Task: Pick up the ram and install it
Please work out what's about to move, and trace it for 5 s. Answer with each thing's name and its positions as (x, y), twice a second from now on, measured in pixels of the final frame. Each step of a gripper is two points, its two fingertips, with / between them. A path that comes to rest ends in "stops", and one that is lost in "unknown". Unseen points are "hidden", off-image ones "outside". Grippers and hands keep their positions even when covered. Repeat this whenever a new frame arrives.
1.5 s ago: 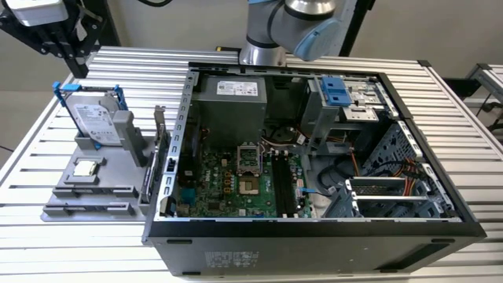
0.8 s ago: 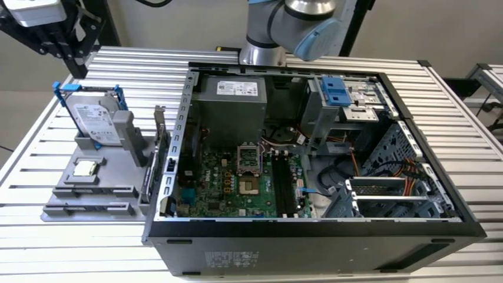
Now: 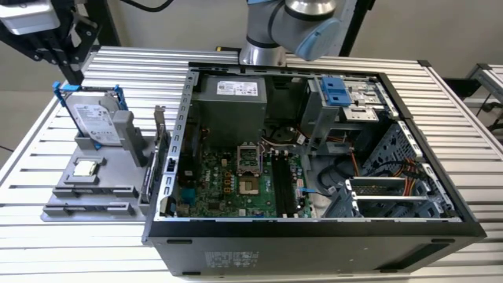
gripper: (78, 80)/(78, 80) (75, 84)/(75, 84) (71, 89)/(71, 89) (66, 94)/(66, 94) (61, 99)/(61, 99) (56, 105)/(56, 105) (52, 111)/(52, 111) (47, 117)/(47, 117) (43, 124)/(43, 124) stops

